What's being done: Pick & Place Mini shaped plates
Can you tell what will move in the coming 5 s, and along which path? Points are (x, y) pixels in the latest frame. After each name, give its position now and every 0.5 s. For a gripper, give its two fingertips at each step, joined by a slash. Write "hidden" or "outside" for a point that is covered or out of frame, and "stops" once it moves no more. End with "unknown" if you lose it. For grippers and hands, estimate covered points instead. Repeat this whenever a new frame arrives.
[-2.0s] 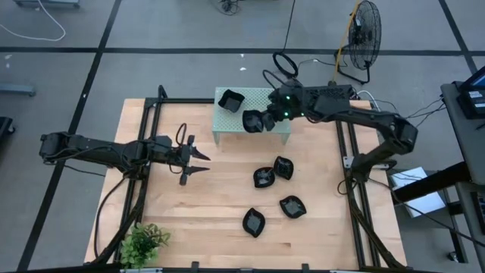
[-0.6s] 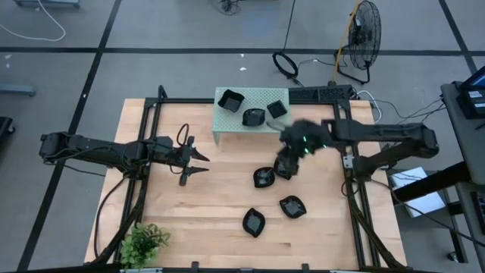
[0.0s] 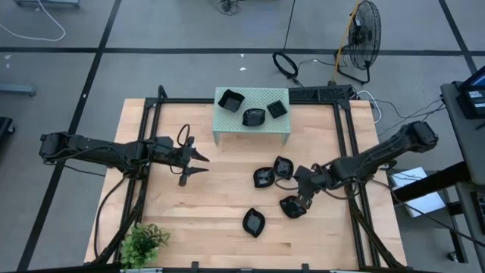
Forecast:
black leaf-shaped mini plate: (293, 207) (293, 207) (283, 204) (273, 202) (262, 188) (250, 143) (252, 123) (256, 119) stops
robot's right gripper: (298, 193)/(300, 188) (293, 201)/(296, 196) (295, 200)/(295, 200) (287, 200)/(287, 200) (264, 181)/(264, 181) (257, 133)/(257, 133) (256, 113)/(256, 113) (254, 107)/(254, 107) (253, 106)/(254, 106) (251, 110)/(253, 104) (281, 151)/(285, 147)

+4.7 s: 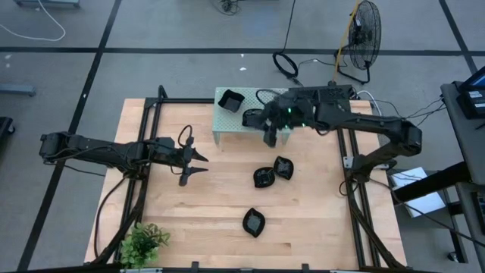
black leaf-shaped mini plate: (283, 168) (283, 168) (283, 168) (283, 168) (281, 167) (277, 165) (253, 141) (253, 122) stops
robot's right gripper: (253, 125)/(255, 119) (290, 159)/(294, 156) (294, 166)/(298, 164) (290, 169)/(294, 167) (289, 168)/(291, 167) (283, 159)/(283, 159) (259, 135)/(259, 135) (263, 118)/(263, 118) (261, 113)/(261, 113) (261, 112)/(262, 111) (256, 113)/(260, 111)

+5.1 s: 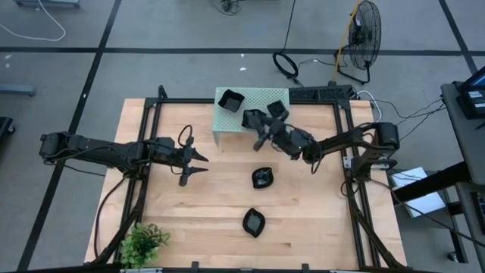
robot's right gripper: (252, 118)/(255, 114) (254, 125)/(257, 119) (262, 132)/(262, 126) (261, 132)/(261, 129) (259, 121)/(259, 120) (261, 117)/(264, 112) (261, 117)/(263, 114) (262, 115)/(262, 115) (260, 118)/(262, 115) (258, 117)/(259, 116) (255, 120)/(255, 118)

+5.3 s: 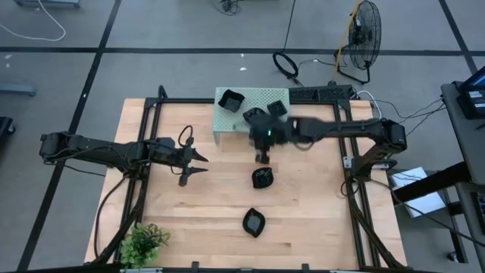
black leaf-shaped mini plate: (262, 178) (262, 178) (261, 177) (263, 177) (255, 175) (255, 175) (255, 175) (255, 167) (255, 140) (255, 113) (254, 115)
robot's right gripper: (249, 143)/(250, 139) (264, 187)/(263, 182) (267, 186)/(266, 181) (265, 187)/(265, 183) (252, 182)/(252, 182) (258, 183)/(258, 181) (261, 184)/(260, 179) (258, 181)/(258, 181) (242, 162)/(242, 162) (254, 122)/(254, 122) (253, 123)/(254, 123)

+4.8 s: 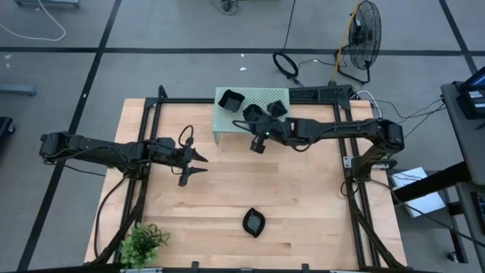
black leaf-shaped mini plate: (254, 222) (254, 222) (254, 222) (254, 222) (254, 222) (258, 220) (257, 198) (255, 195) stops
robot's right gripper: (253, 123)/(254, 123) (253, 125)/(254, 122) (245, 171)/(246, 165) (253, 223)/(255, 216) (256, 218)/(258, 211) (261, 213)/(261, 212) (260, 190)/(260, 190) (254, 189)/(254, 187) (252, 194)/(252, 187) (258, 194)/(259, 189) (257, 192)/(258, 187)

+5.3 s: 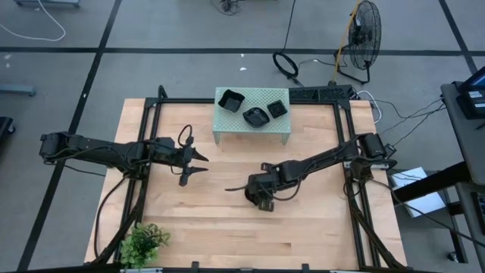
black leaf-shaped mini plate: (255, 193) (255, 193) (256, 193) (255, 195) (254, 197) (257, 169) (261, 123) (265, 100) (267, 99) stops
robot's right gripper: (259, 195)/(260, 189) (262, 194)/(266, 190) (263, 193)/(268, 189) (262, 197)/(266, 193) (259, 190)/(260, 189) (252, 184)/(252, 184) (262, 119)/(262, 119) (262, 97)/(262, 97) (258, 106)/(258, 106) (256, 107)/(255, 103) (270, 111)/(271, 107)

